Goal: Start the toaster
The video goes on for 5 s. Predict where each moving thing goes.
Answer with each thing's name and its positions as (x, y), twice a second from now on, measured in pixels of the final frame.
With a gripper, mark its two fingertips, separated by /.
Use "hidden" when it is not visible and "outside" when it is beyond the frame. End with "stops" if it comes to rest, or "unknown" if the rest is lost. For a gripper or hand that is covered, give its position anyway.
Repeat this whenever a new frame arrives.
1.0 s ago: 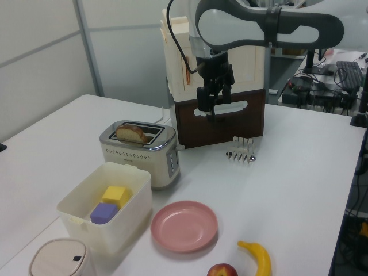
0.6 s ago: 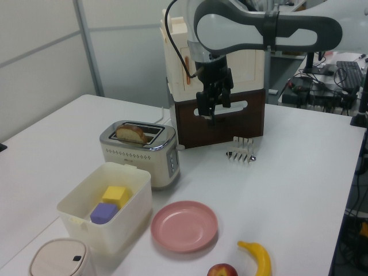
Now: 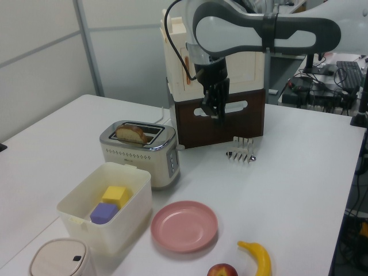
slice of bread: (131, 136) (131, 136) (131, 136) (131, 136) (131, 136) (131, 136) (133, 141) (134, 146) stops
toaster lever: (181, 148) (181, 148) (181, 148) (181, 148) (181, 148) (181, 150) (181, 157) (182, 163) stops
gripper: (222, 119)/(218, 124) (218, 124)/(218, 124) (206, 131)/(206, 131) (192, 137)/(192, 137) (189, 141)/(189, 141) (182, 146)/(182, 146) (183, 153)/(183, 153) (183, 160)/(183, 160) stops

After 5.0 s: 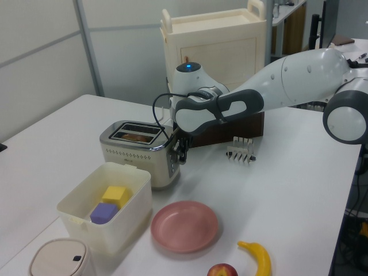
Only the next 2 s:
slice of bread: (135, 146) (131, 136) stops
toaster lever: (182, 163) (181, 148) stops
gripper: (183, 159)/(183, 159) (184, 143)/(184, 144) (193, 128)/(193, 128) (202, 126)/(202, 126) (207, 117)/(202, 124)

